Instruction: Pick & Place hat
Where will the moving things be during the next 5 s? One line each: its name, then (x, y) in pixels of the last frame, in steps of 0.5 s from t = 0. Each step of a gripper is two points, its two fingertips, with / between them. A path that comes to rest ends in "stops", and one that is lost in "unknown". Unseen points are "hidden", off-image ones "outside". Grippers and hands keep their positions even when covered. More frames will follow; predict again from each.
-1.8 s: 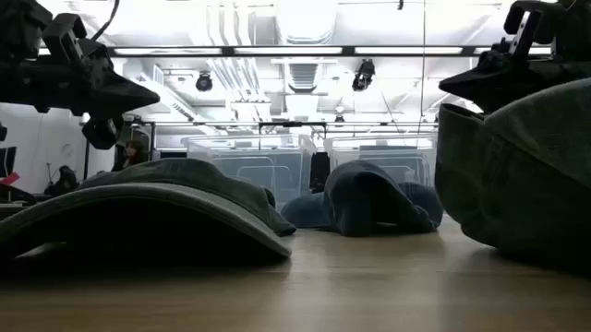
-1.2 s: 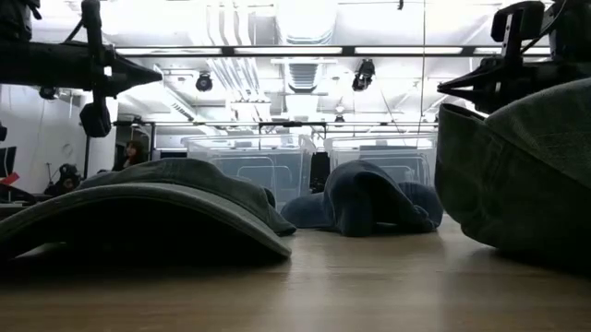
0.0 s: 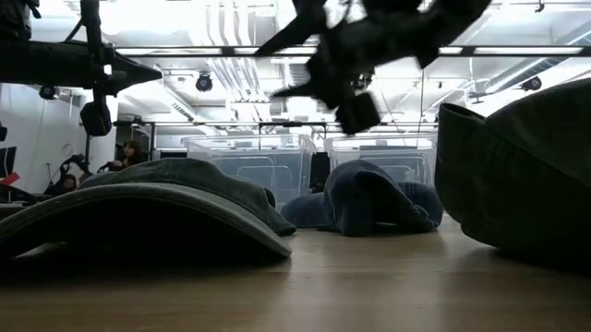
dark blue baseball cap: (201, 203) (201, 203) (201, 203) (201, 203) (195, 190) (192, 127) (200, 58) (233, 23) (252, 33) (245, 51) (232, 62)
robot's left gripper: (163, 84)/(163, 84) (163, 84)/(163, 84) (163, 85)/(163, 84) (163, 85)/(163, 85) (163, 85)/(163, 85) (163, 81)/(163, 81) (157, 39)/(157, 39) (157, 38)/(157, 38) (157, 39)/(157, 39) (171, 57)/(170, 49) (202, 46)/(203, 29)
robot's right gripper: (253, 59)/(268, 96) (201, 120)/(222, 156) (256, 149)/(283, 176) (232, 173)/(256, 201) (236, 163)/(237, 165) (228, 68)/(229, 68) outside outside (304, 10)/(304, 10) (293, 34)/(293, 34) (281, 47)/(280, 47)

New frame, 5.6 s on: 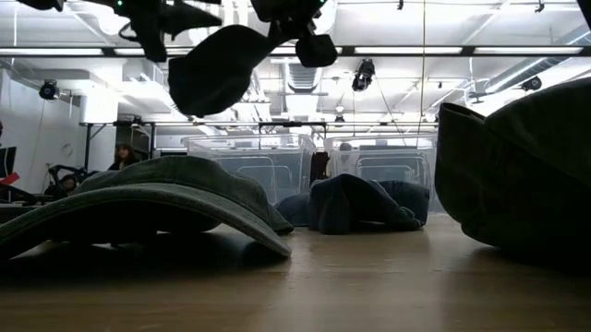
dark blue baseball cap: (217, 71) (207, 57) (202, 29) (192, 13) (181, 4) (181, 2) (174, 0) (181, 1) (181, 0) (215, 34) (236, 78)
robot's left gripper: (216, 23)/(217, 6) (216, 30)/(217, 15) (214, 16)/(214, 15) (198, 9)/(198, 8) (199, 6)/(199, 5) outside outside outside outside (193, 4)/outside outside
robot's right gripper: (270, 45)/(270, 44) (264, 34)/(264, 34) (267, 17)/(266, 12) outside outside outside outside outside outside outside (295, 58)/(295, 58)

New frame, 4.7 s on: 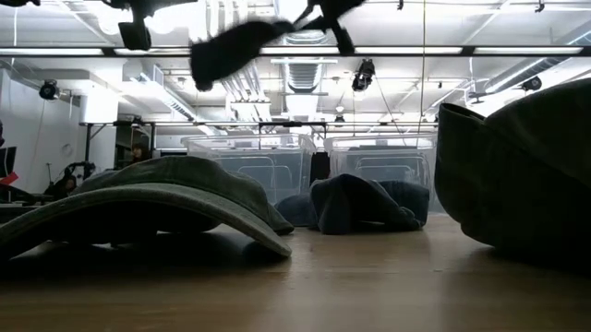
dark blue baseball cap: (233, 51) (238, 97) (230, 130) (248, 197) stops
robot's left gripper: outside outside outside outside outside (196, 12)/outside (197, 12)/outside (198, 13)/outside (200, 17)/outside (200, 11)/outside (199, 6)/outside
robot's right gripper: (288, 32)/(288, 33) (290, 73)/(290, 73) (279, 105)/(280, 106) (281, 109)/(299, 126) (270, 50)/(287, 75) (284, 9)/(301, 44) (408, 8)/(429, 48) outside outside outside outside

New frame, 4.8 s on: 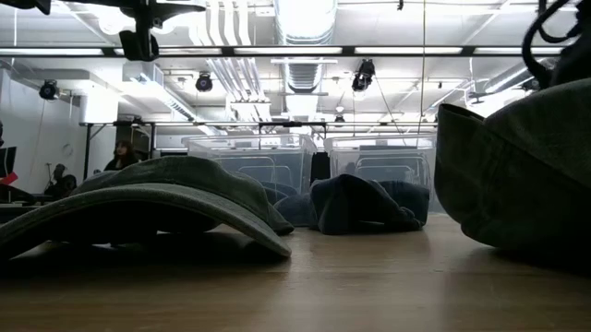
dark blue baseball cap: hidden hidden hidden (379, 39) (341, 18) (290, 2) (265, 0) (264, 0) (303, 0) hidden hidden
olive green baseball cap: (540, 175) (530, 184) (524, 188) (518, 192) stops
robot's left gripper: (199, 7)/outside (199, 6)/outside (199, 6)/outside (198, 5)/outside (198, 4)/outside outside outside outside outside outside outside

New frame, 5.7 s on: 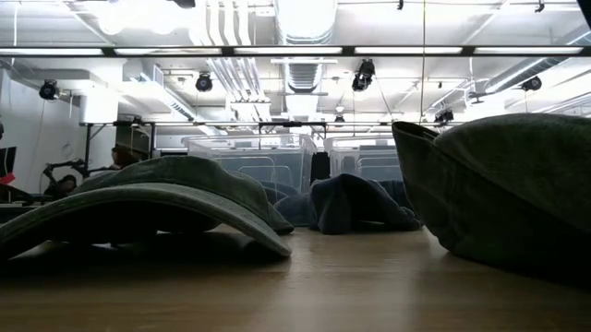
dark blue baseball cap: hidden hidden hidden hidden (259, 0) (268, 31) (269, 57) (258, 88) (250, 123) (261, 157) (261, 157)
robot's right gripper: outside outside outside outside outside (305, 27)/(306, 27) (309, 63)/(310, 63) (294, 104)/(294, 104) (287, 132)/(287, 132) (287, 131)/(289, 135) (281, 65)/(287, 78)

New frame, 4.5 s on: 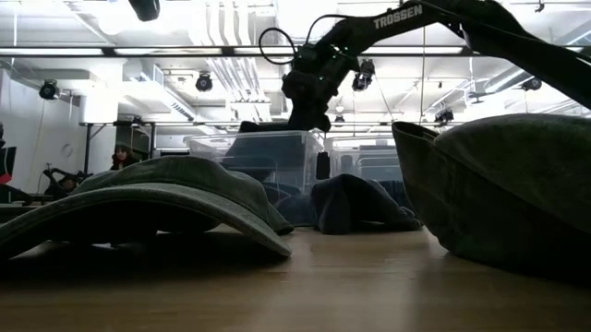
crumpled blue baseball cap: (355, 205) (355, 205) (355, 205) (355, 205) (355, 205) (355, 205) (358, 205) (362, 205) (362, 205) (374, 205) (386, 207)
robot's left gripper: outside outside outside (215, 45)/(217, 31) (225, 96)/(230, 85) (242, 155)/(250, 147) (262, 197)/(270, 191) (272, 196)/(280, 189) (277, 198)/(284, 190) (291, 198)/(298, 188) (299, 184)/(303, 176)
robot's right gripper: (287, 131)/(289, 135) (281, 65)/(287, 78) outside/(292, 1) outside outside outside outside outside stops

